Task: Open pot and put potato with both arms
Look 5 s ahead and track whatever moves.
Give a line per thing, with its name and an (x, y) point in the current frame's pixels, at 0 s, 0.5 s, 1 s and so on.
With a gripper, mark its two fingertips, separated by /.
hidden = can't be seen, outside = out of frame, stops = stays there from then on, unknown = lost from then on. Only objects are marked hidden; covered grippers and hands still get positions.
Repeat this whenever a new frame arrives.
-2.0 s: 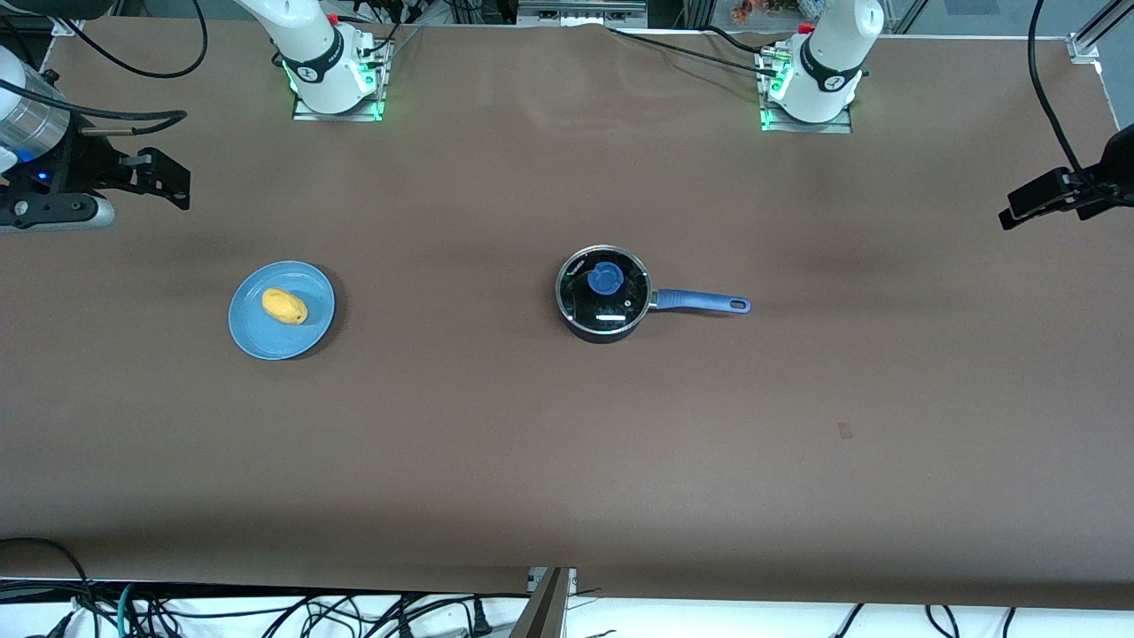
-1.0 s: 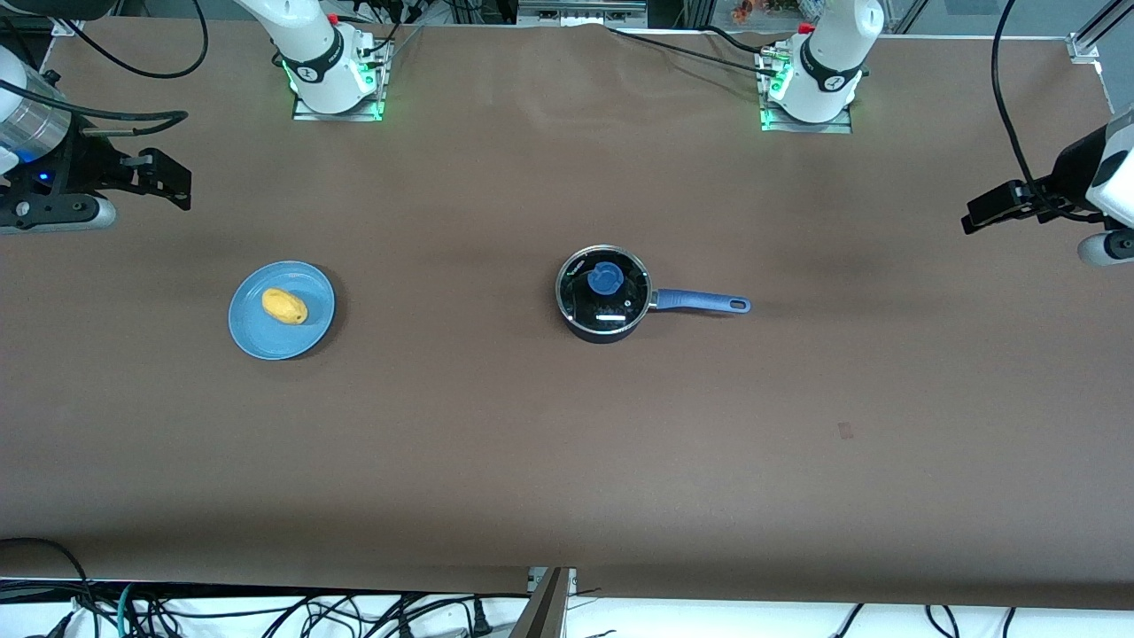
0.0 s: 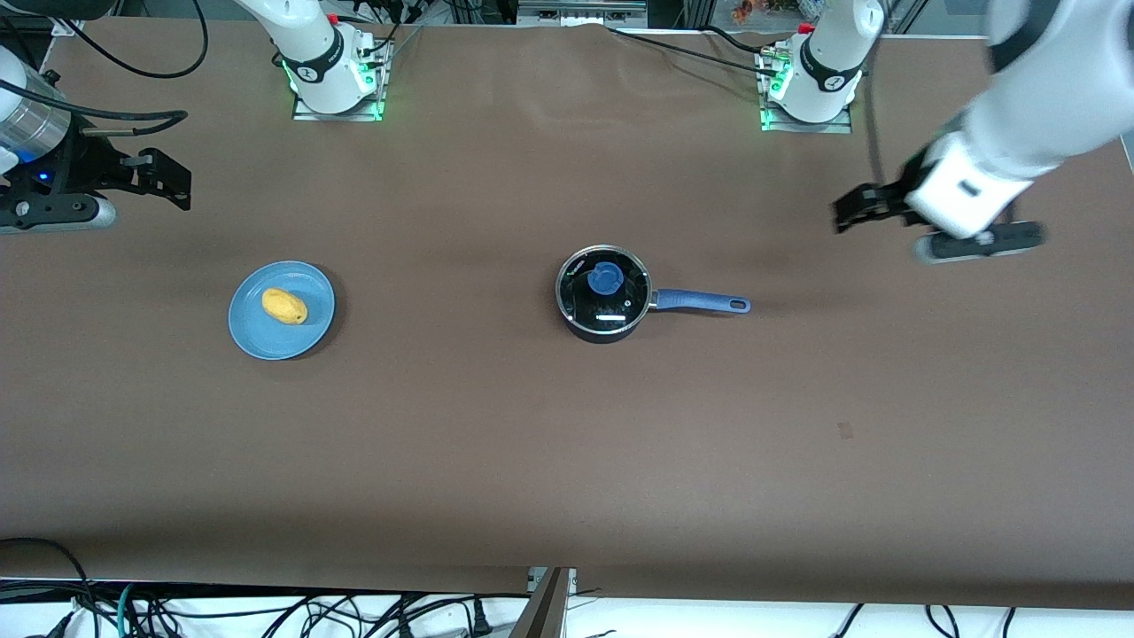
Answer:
robot's left gripper: (838, 227)/(900, 220) (672, 251)/(728, 237) (589, 246)/(641, 235) (578, 275)/(627, 264) (576, 276)/(624, 265) (579, 281)/(627, 271) (579, 283)/(627, 273) (580, 283)/(626, 274) stops

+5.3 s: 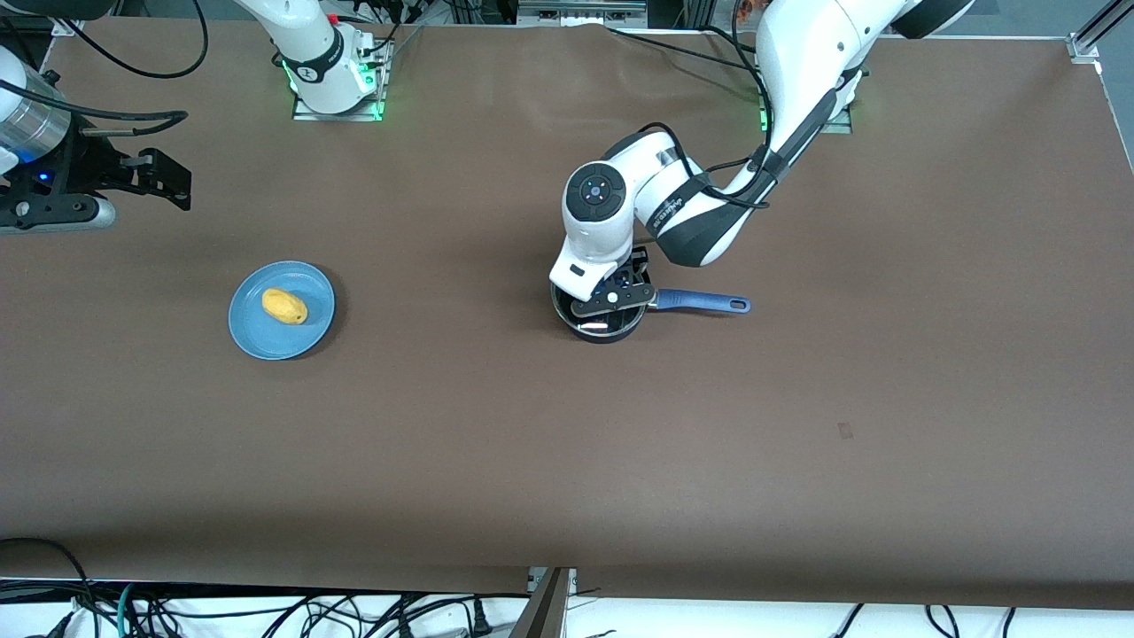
glass lid with blue knob: (599, 291) (624, 284) (676, 298) (742, 325) (788, 347) (834, 368) (868, 385) stops
yellow potato: (283, 307) (283, 307) (283, 307) (283, 307) (283, 307) (283, 307) (283, 307) (282, 309) (281, 311) (307, 310) (397, 304)
robot's left gripper: (588, 285)/(619, 279) (607, 278)/(639, 270) (648, 278)/(681, 270) (749, 321)/(785, 315) (832, 353)/(870, 351) (855, 383)/(890, 382) (862, 380)/(897, 381) (884, 398)/(939, 396) (991, 379)/(1051, 373) (1031, 299)/(1093, 289) (1032, 246)/(1099, 236)
robot's right gripper: (109, 207)/(185, 203) (109, 207)/(185, 203) (109, 207)/(184, 203) (110, 207)/(185, 204) (160, 259)/(227, 254) (218, 309)/(272, 295) (250, 311)/(295, 292) (252, 324)/(295, 300) (259, 324)/(297, 301) (265, 328)/(289, 314) (332, 328)/(361, 317)

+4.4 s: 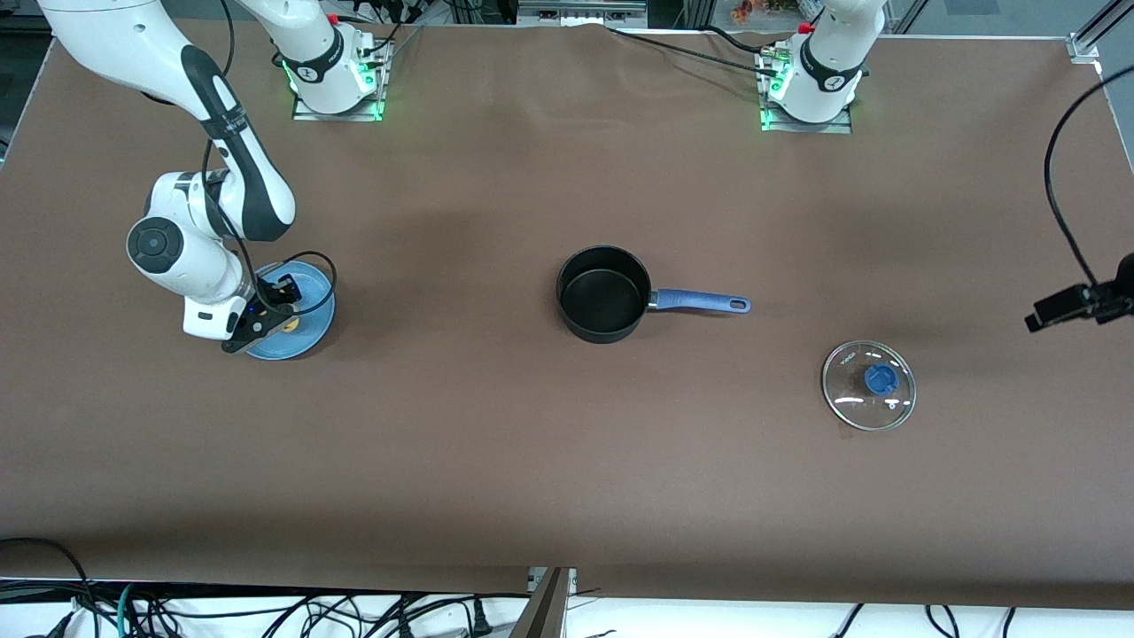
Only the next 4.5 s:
yellow potato: (280, 312) (370, 306) (461, 300) (574, 303) (597, 303) (592, 308) (578, 307) stops
robot's left gripper: (1031, 324)/(1094, 316) (1027, 255)/(1093, 245) (1034, 243)/(1100, 234) (1020, 246)/(1086, 238) (1038, 246)/(1106, 237) stops
robot's right gripper: (268, 323)/(291, 309) (288, 334)/(315, 320) (461, 298)/(491, 296) (567, 297)/(595, 301) (590, 296)/(616, 301) (582, 298)/(616, 305) (530, 296)/(581, 304) (330, 314)/(393, 305) (163, 260)/(234, 251) (120, 222)/(191, 219)

